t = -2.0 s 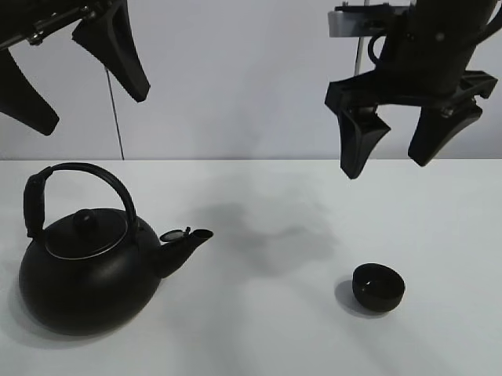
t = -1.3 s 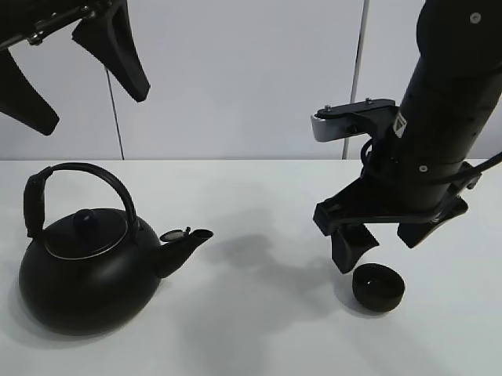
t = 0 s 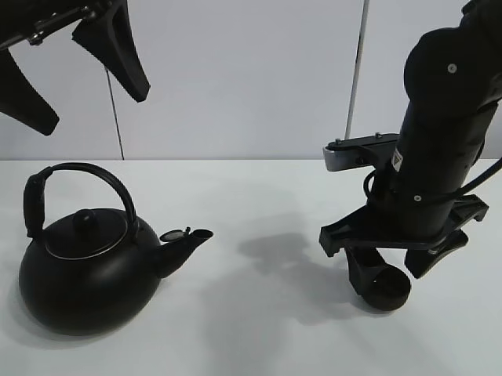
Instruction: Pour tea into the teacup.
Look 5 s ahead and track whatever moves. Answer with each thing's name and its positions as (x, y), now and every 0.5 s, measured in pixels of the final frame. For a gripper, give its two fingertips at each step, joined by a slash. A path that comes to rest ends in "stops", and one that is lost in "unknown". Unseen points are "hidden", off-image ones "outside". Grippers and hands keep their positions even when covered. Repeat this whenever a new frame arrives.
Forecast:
small black teacup: (384, 287) (386, 287) (386, 287) (385, 286) (377, 272) (345, 271) (312, 271) (289, 270) stops
left gripper: (53, 128)/(144, 96) (53, 128)/(144, 96) (53, 128)/(144, 96) (53, 128)/(144, 96) (53, 128)/(144, 96) (53, 128)/(144, 96) (53, 128)/(144, 96) (53, 128)/(144, 95) (53, 128)/(144, 95) (53, 128)/(144, 95) (58, 120)/(147, 87)
right gripper: (360, 292)/(415, 276) (354, 293)/(410, 280) (354, 293)/(410, 280) (361, 306)/(418, 292) (357, 293)/(407, 283) (325, 292)/(374, 282) (294, 292)/(341, 280) (283, 273)/(333, 264) (324, 208)/(390, 207) (365, 143)/(447, 151) (376, 128)/(464, 139)

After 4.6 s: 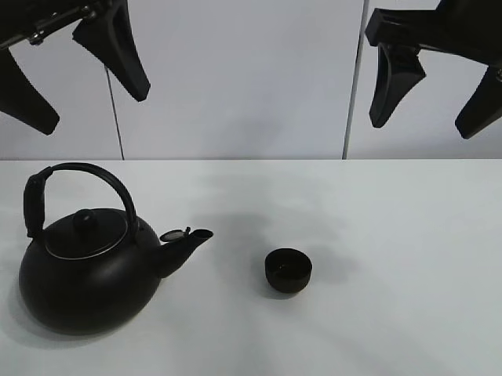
left gripper: (53, 128)/(144, 95) (60, 117)/(149, 83) (60, 113)/(148, 81) (30, 76)/(117, 58) (9, 88)/(73, 82) (29, 159)/(68, 158) (46, 187)/(78, 194) (48, 194)/(79, 205) (48, 199)/(79, 211) (54, 194)/(84, 203) (51, 191)/(70, 197)
right gripper: (376, 125)/(463, 135) (376, 129)/(464, 141) (370, 126)/(461, 147) (355, 106)/(442, 134) (341, 76)/(421, 107) (336, 63)/(413, 96) (335, 60)/(412, 93) (334, 55)/(409, 89) stops

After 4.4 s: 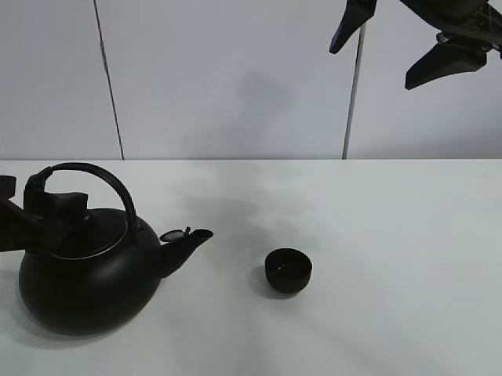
black teapot: (96, 262) (88, 262) (92, 248) (130, 212) (160, 198) (179, 192) (185, 193) (183, 194) (184, 197) (189, 200) (196, 203)
left gripper: (55, 194)/(85, 204) (51, 191)/(72, 198) (59, 177)/(71, 181) (101, 143)/(112, 147) (137, 130)/(148, 133) (161, 125)/(171, 128) (170, 126)/(181, 130) (170, 126)/(180, 131) (172, 129)/(181, 134) (179, 133)/(189, 138) (190, 136)/(199, 141)

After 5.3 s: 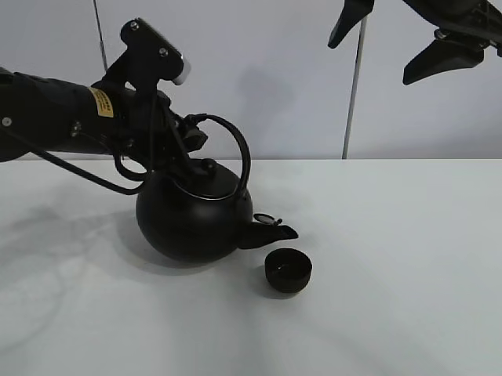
black teapot: (200, 204) (197, 205) (195, 205) (194, 205) (195, 204) (199, 199) (203, 193) (172, 196) (143, 213) (140, 237) (139, 241)
left gripper: (195, 137)/(205, 143) (195, 138)/(205, 143) (195, 138)/(205, 143) (195, 138)/(205, 143) (195, 137)/(205, 142) (194, 132)/(204, 136) (194, 127)/(204, 131) (144, 128)/(154, 133) (106, 146)/(117, 151) (104, 169)/(116, 173) (100, 173)/(112, 178)

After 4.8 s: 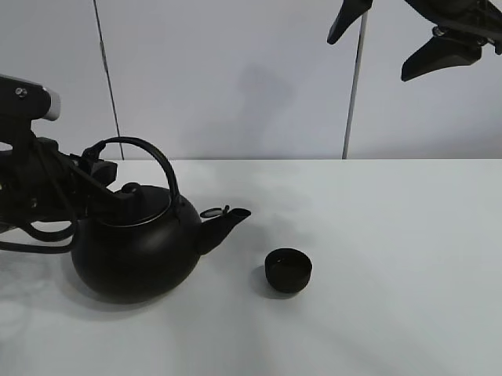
black teapot: (142, 235) (134, 250) (132, 253) (129, 255) stops
left gripper: (104, 167)/(116, 172) (93, 182)/(105, 187) (88, 178)/(108, 184) (83, 174)/(110, 181) (76, 169)/(108, 175) (68, 161)/(102, 166) (60, 153)/(96, 156) (57, 124)/(102, 130) (52, 84)/(129, 70) (71, 72)/(164, 43) (81, 74)/(172, 46)

